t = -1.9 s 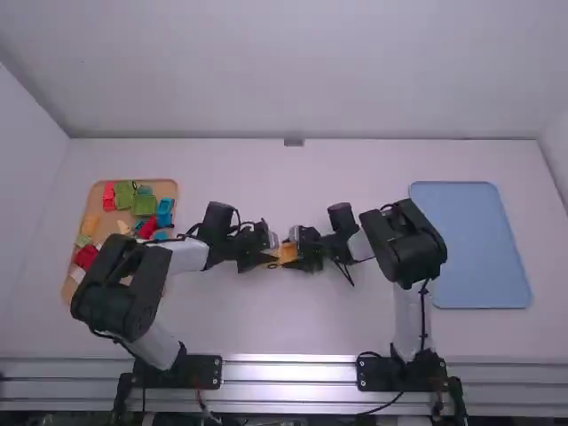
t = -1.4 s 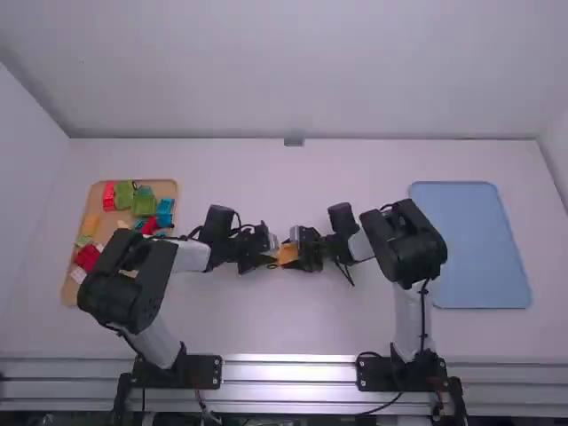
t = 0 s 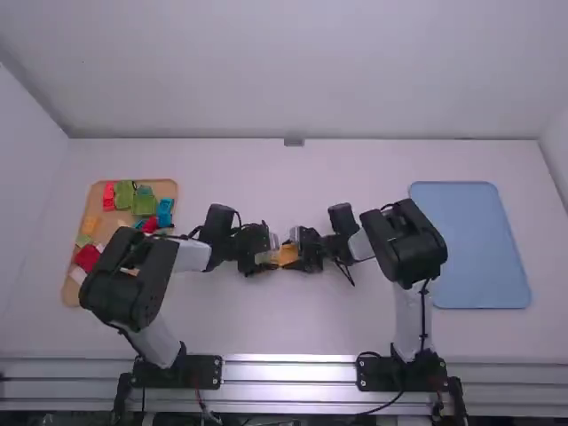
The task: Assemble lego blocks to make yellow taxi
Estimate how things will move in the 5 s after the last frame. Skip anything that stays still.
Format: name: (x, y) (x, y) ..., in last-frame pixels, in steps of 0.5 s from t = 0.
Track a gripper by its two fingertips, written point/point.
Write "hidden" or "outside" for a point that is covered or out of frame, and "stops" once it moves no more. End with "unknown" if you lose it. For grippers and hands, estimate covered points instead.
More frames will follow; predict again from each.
robot's left gripper: (272, 238)/(277, 265) (274, 246)/(274, 246) (278, 253)/(278, 253) (276, 253)/(276, 253) (271, 207)/(276, 228) (252, 192)/(269, 226) (190, 192)/(230, 204) (110, 239)/(156, 218) (67, 274)/(105, 235) (52, 226)/(93, 199) (101, 220)/(127, 210)
robot's right gripper: (284, 264)/(283, 245) (283, 265)/(283, 246) (285, 264)/(284, 245) (283, 264)/(283, 244) (287, 260)/(288, 242) (294, 269)/(297, 239) (317, 232)/(333, 196) (304, 205)/(326, 169) (281, 185)/(297, 149) (271, 180)/(284, 142) (269, 179)/(283, 141)

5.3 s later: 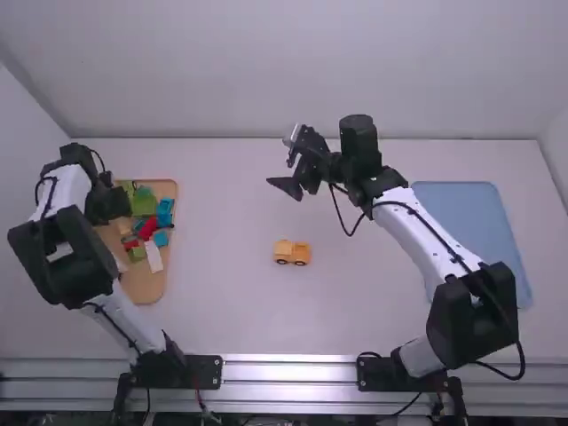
small yellow lego brick: (124, 228) (124, 228) (124, 228) hidden hidden hidden hidden (203, 184) (238, 175) (245, 171) (245, 170)
robot's left gripper: (109, 221)/(128, 215) (108, 229)/(123, 223) (113, 226)/(127, 221) (118, 233)/(130, 228) (121, 234)/(131, 230) (125, 233)/(131, 231) (110, 197)/(117, 195) (207, 192)/(214, 195) (243, 182)/(249, 186) (246, 178)/(252, 182) (244, 178)/(250, 181)
robot's right gripper: (269, 179)/(284, 142) (269, 180)/(284, 144) (269, 181)/(285, 145) (269, 182)/(285, 147) (269, 182)/(285, 147) (269, 182)/(285, 147) (273, 170)/(292, 139) (258, 175)/(267, 151) (241, 177)/(252, 155) (239, 178)/(250, 160) (239, 176)/(244, 167)

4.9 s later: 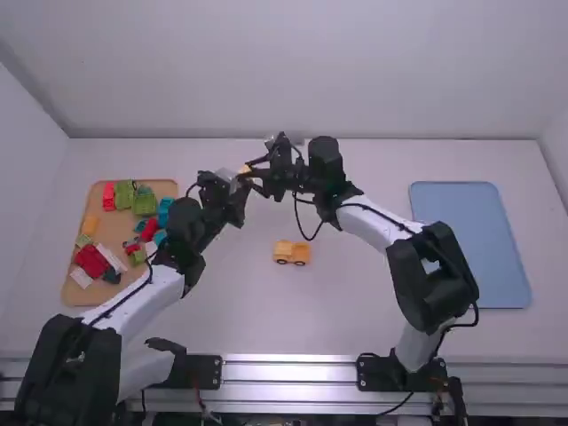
small yellow lego brick: (245, 170) (243, 169) (306, 189) (346, 243) (336, 249) stops
robot's left gripper: (244, 178)/(251, 181) (230, 173)/(264, 189) (230, 174)/(264, 192) (229, 173)/(264, 191) (224, 176)/(259, 192) (225, 178)/(259, 194) (225, 178)/(259, 194) (221, 177)/(257, 192) (221, 179)/(256, 193) (244, 200)/(264, 233) (244, 195)/(252, 235)
robot's right gripper: (239, 176)/(245, 166) (241, 171)/(246, 164) (304, 184)/(313, 179) (335, 231)/(346, 230) (333, 240)/(342, 245) (335, 236)/(340, 245) (336, 233)/(344, 263) (342, 221)/(354, 252) (326, 163)/(361, 177) (321, 192)/(344, 164) (324, 197)/(326, 160)

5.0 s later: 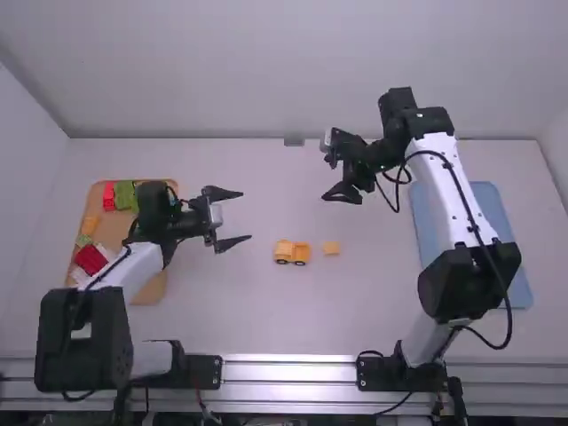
small yellow lego brick: (332, 248) (332, 248) (332, 248) (332, 248) (332, 248) (329, 254) (323, 241) (314, 236) (302, 255) (297, 257) (296, 258)
robot's left gripper: (244, 195)/(252, 235) (257, 202)/(260, 240) (269, 221)/(272, 255) (270, 215)/(271, 250) (279, 220)/(279, 255) (280, 230)/(280, 263) (293, 241)/(292, 270) (293, 245)/(293, 266) (292, 252)/(291, 272) stops
robot's right gripper: (324, 197)/(326, 160) (336, 230)/(332, 195) (333, 250)/(333, 216) (331, 263)/(332, 233) (331, 254)/(331, 242) (330, 258)/(330, 249) (324, 244)/(322, 235) (313, 243)/(314, 233) (301, 263)/(302, 253) stops

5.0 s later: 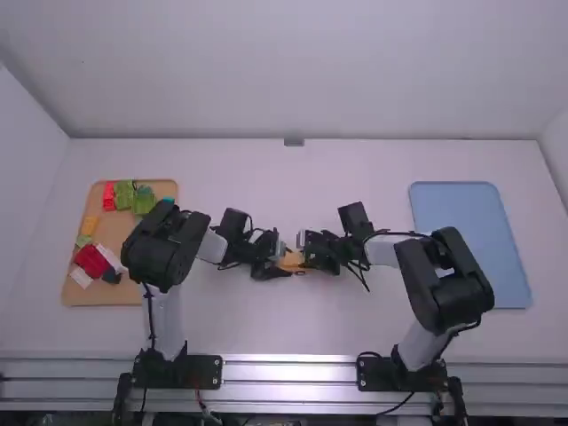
robot's left gripper: (292, 254)/(291, 274) (292, 254)/(291, 273) (292, 253)/(291, 273) (291, 251)/(291, 271) (291, 250)/(291, 270) (291, 250)/(291, 269) (290, 247)/(290, 267) (289, 237)/(291, 267) (249, 215)/(265, 241) (160, 225)/(202, 222) (83, 286)/(126, 251)
robot's right gripper: (300, 264)/(300, 254) (302, 263)/(303, 241) (305, 261)/(305, 261) (301, 263)/(301, 263) (301, 250)/(301, 250) (298, 254)/(298, 254) (298, 246)/(299, 238) (287, 214)/(289, 178) (269, 194)/(273, 156) (251, 182)/(256, 144) (234, 192)/(233, 156)

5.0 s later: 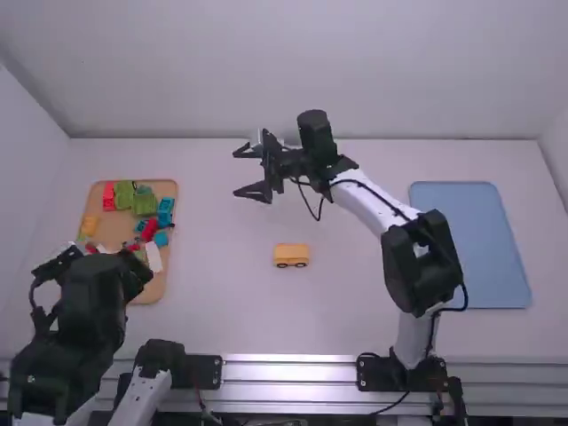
robot's left gripper: (83, 286)/(126, 251) (63, 261)/(104, 221) (56, 235)/(90, 202) (18, 262)/(43, 223) (21, 218)/(54, 188) (57, 209)/(90, 197) (81, 219)/(95, 216) (83, 221)/(96, 219) (79, 228)/(94, 226) (80, 228)/(93, 226) (91, 224)/(105, 222)
robot's right gripper: (234, 192)/(233, 156) (235, 192)/(235, 157) (238, 195)/(246, 160) (228, 198)/(237, 161) (227, 195)/(237, 159) (229, 193)/(240, 157) (229, 192)/(240, 156) (229, 192)/(240, 157) (231, 190)/(244, 155) stops

